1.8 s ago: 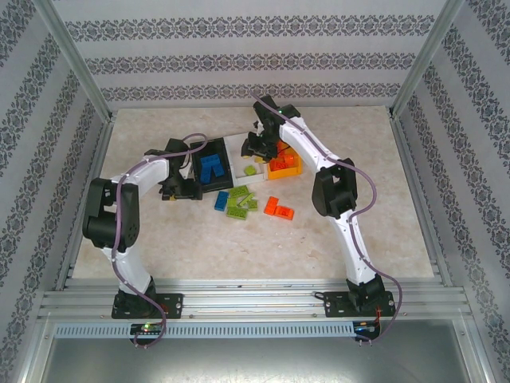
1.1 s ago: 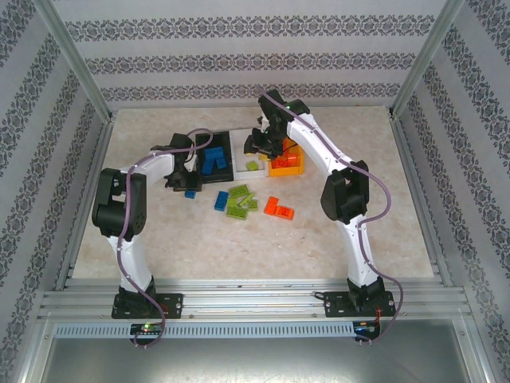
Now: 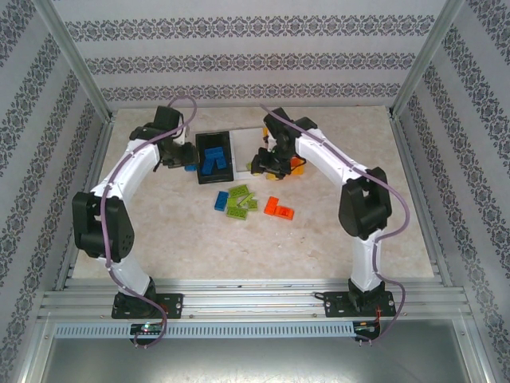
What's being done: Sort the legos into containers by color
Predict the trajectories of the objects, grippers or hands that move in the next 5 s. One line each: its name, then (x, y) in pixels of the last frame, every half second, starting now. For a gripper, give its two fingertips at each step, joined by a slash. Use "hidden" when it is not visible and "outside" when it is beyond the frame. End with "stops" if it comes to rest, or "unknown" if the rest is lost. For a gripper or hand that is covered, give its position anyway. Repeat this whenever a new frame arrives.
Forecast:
small blue lego brick: (190, 166) (210, 151) (212, 157) (217, 170) (217, 170) (217, 170) (217, 170) (217, 170) hidden hidden hidden
orange lego brick: (284, 212) (284, 212) (284, 212) (284, 212) (287, 210) (301, 198) (294, 155) (287, 148) stops
robot's left gripper: (187, 162)/(194, 161) (208, 147)/(216, 145) (207, 149)/(219, 146) (201, 155)/(214, 153) (190, 164)/(204, 162) (186, 171)/(200, 169) (190, 174)/(205, 172) (206, 193)/(221, 193) (208, 200)/(223, 200) (210, 205)/(225, 206) (211, 207)/(221, 208)
robot's right gripper: (256, 174)/(267, 177) (281, 205)/(298, 208) (277, 217)/(292, 207) (278, 219)/(290, 205) (280, 217)/(288, 208) (292, 207)/(300, 203) (289, 147)/(298, 149) (282, 144)/(291, 147) (281, 145)/(294, 150) (288, 151)/(302, 156) (287, 162)/(301, 166)

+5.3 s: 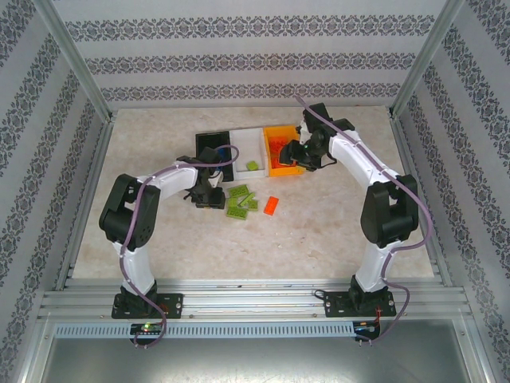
orange lego brick: (271, 205) (271, 205) (271, 205) (271, 205) (271, 205) (271, 205) (278, 207) (295, 201) (308, 160) (294, 144) (291, 148)
robot's left gripper: (211, 207)/(219, 208) (203, 205)/(211, 206) (202, 166)/(211, 166) (207, 161)/(216, 161) (204, 162)/(217, 161) (193, 169)/(207, 168) (189, 176)/(204, 175) (192, 174)/(206, 172) (202, 178)/(217, 176) (218, 207)/(233, 207) (220, 211)/(246, 212)
robot's right gripper: (283, 163)/(297, 167) (278, 172)/(292, 177) (274, 185)/(289, 189) (267, 207)/(283, 211) (263, 201)/(281, 205) (262, 203)/(280, 206) (269, 206)/(279, 207) (292, 201)/(300, 202) (305, 149)/(313, 152) (290, 140)/(298, 143) (289, 150)/(297, 153)

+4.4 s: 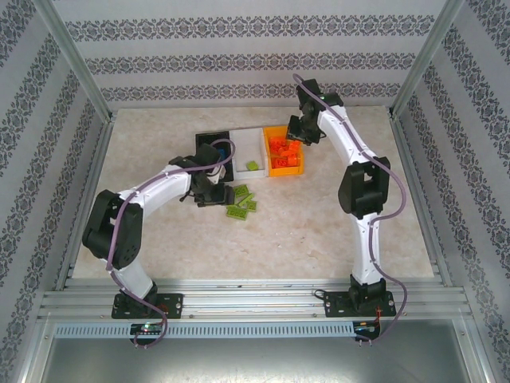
orange lego brick: (295, 144) (292, 147) (289, 151) stops
robot's left gripper: (215, 204)/(230, 203) (219, 209)/(243, 210) (224, 212)/(250, 215) (226, 212)/(250, 216) (227, 213)/(244, 216) (229, 202)/(245, 205) (241, 153)/(257, 155) (240, 153)/(255, 154) stops
robot's right gripper: (292, 139)/(300, 142) (289, 149)/(297, 152) (286, 149)/(298, 153) (287, 152)/(300, 156) (290, 157)/(302, 162) (294, 158)/(308, 163) (320, 152)/(340, 170) (313, 179)/(334, 193) (301, 206)/(322, 219) (293, 203)/(315, 215) (287, 200)/(309, 211)

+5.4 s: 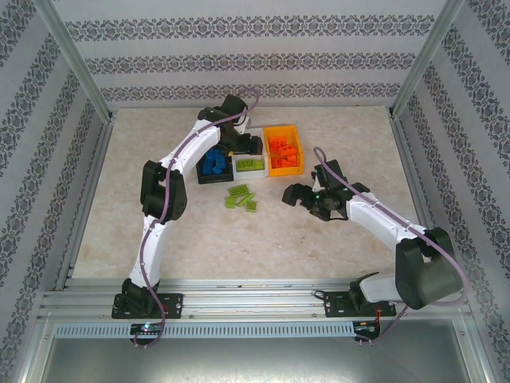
small green lego brick: (251, 206) (251, 206) (251, 206) (251, 206) hidden hidden hidden (258, 209) (263, 211) hidden (250, 145)
robot's left gripper: (236, 154)/(256, 153) (225, 163)/(247, 164) (196, 187)/(218, 187) (188, 188)/(210, 186) (190, 187)/(211, 186) (192, 187)/(214, 185) (193, 187)/(214, 184) (191, 186)/(213, 183) (192, 186)/(214, 184) (192, 187)/(213, 184) (180, 196)/(203, 192)
robot's right gripper: (286, 200)/(309, 211) (259, 206)/(279, 210) (244, 210)/(261, 210) (243, 208)/(256, 208) (251, 211)/(260, 211) (261, 214)/(272, 214) (252, 209)/(270, 209) (252, 209)/(263, 209) (261, 206)/(270, 207) (257, 150)/(266, 153) (247, 140)/(258, 144)

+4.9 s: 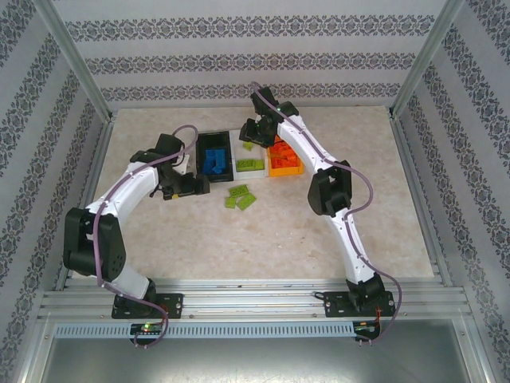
small green lego brick: (230, 203) (230, 203) hidden hidden hidden hidden (227, 203) (226, 198) (226, 194) (233, 181) (243, 166)
robot's left gripper: (182, 195)/(205, 191) (181, 196)/(204, 192) (208, 204)/(234, 206) (211, 208)/(235, 210) (219, 202)/(238, 205) (218, 205)/(233, 207) (220, 200)/(236, 202) (221, 202)/(230, 204) (218, 205)/(227, 206) (244, 140)/(253, 140) (242, 146)/(252, 146)
robot's right gripper: (245, 139)/(256, 143) (249, 136)/(263, 142) (267, 150)/(281, 157) (276, 174)/(288, 180) (276, 180)/(288, 186) (284, 193)/(295, 198) (281, 186)/(291, 191) (279, 185)/(289, 190) (279, 185)/(289, 190) (293, 191)/(304, 197) (312, 201)/(324, 208)

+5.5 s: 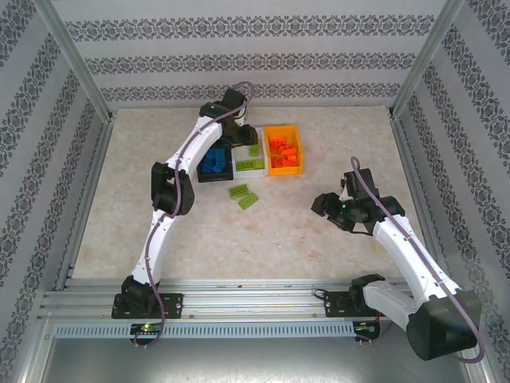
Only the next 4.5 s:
long green lego brick: (248, 201) (248, 201) (248, 201) (248, 201) (248, 200) (260, 194) (277, 166) (258, 152) (245, 145) (245, 155)
robot's left gripper: (240, 145)/(252, 143) (229, 152)/(245, 150) (182, 190)/(200, 186) (176, 192)/(194, 188) (177, 192)/(195, 187) (180, 191)/(197, 186) (190, 192)/(206, 185) (191, 197)/(207, 189) (191, 200)/(207, 192) (198, 183)/(214, 176)
robot's right gripper: (315, 209)/(328, 218) (284, 201)/(301, 208) (241, 196)/(261, 192) (240, 205)/(260, 194) (241, 208)/(256, 199) (251, 201)/(266, 195) (268, 160)/(280, 170) (249, 140)/(259, 151) (236, 135)/(248, 149) (243, 131)/(255, 145)

